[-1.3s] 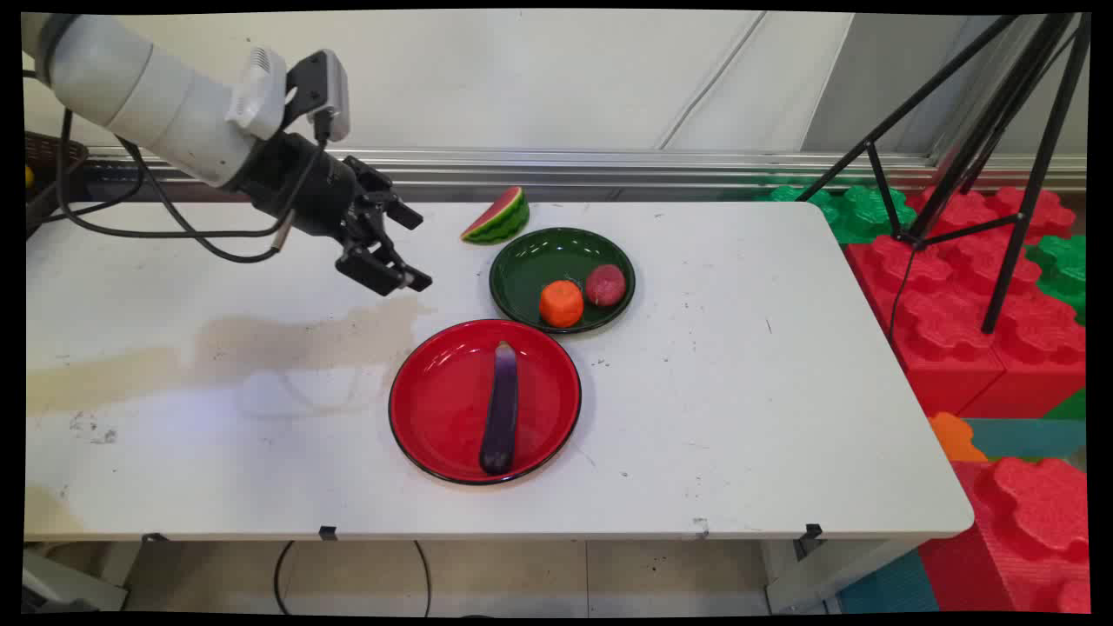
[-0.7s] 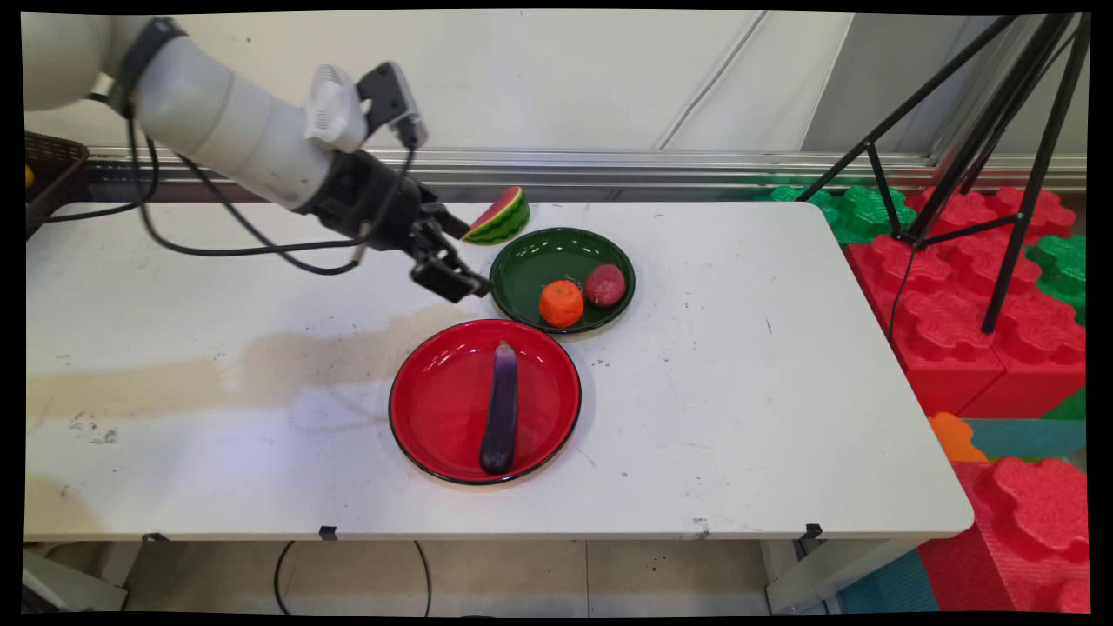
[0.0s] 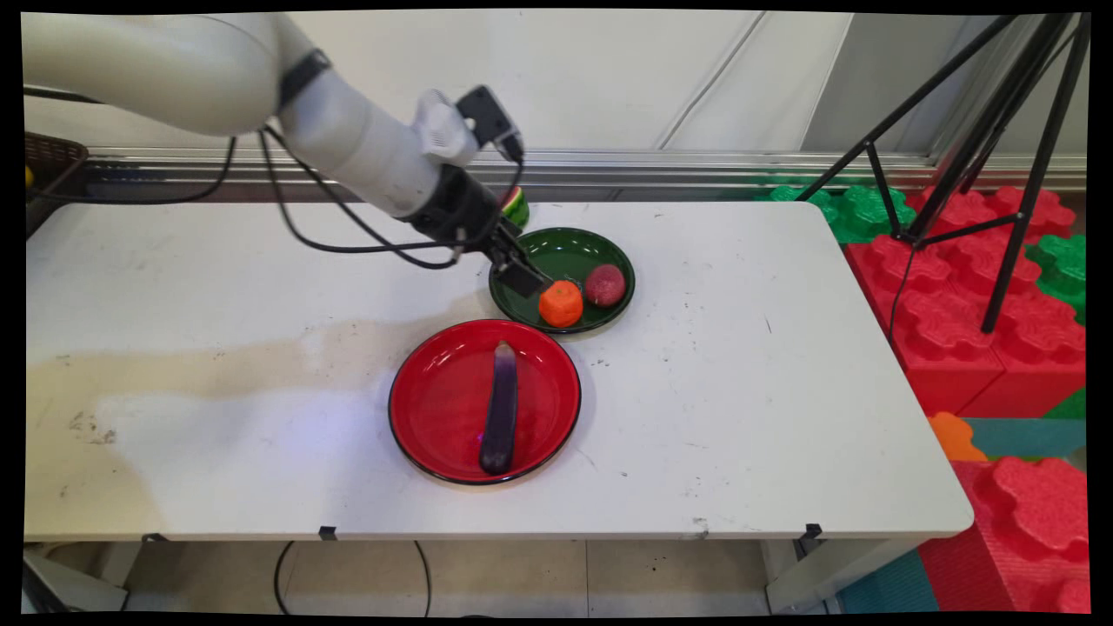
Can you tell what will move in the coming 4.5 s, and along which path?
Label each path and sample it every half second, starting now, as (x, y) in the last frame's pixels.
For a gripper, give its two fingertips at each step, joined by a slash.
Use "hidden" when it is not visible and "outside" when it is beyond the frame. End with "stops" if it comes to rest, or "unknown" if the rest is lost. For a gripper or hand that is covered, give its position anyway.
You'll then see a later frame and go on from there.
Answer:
orange: (560, 303) (560, 303) (560, 303) (560, 299) (554, 275) (514, 253) (469, 231) (423, 215) (408, 228) (415, 244)
robot gripper: (546, 290)/(529, 249) (567, 304)/(559, 270) (573, 318)/(567, 282) (572, 312)/(569, 292) (568, 288)/(564, 269) (526, 267)/(524, 247) (479, 245)/(478, 226) (432, 229)/(434, 210) (418, 241)/(420, 224) (426, 256)/(428, 239)

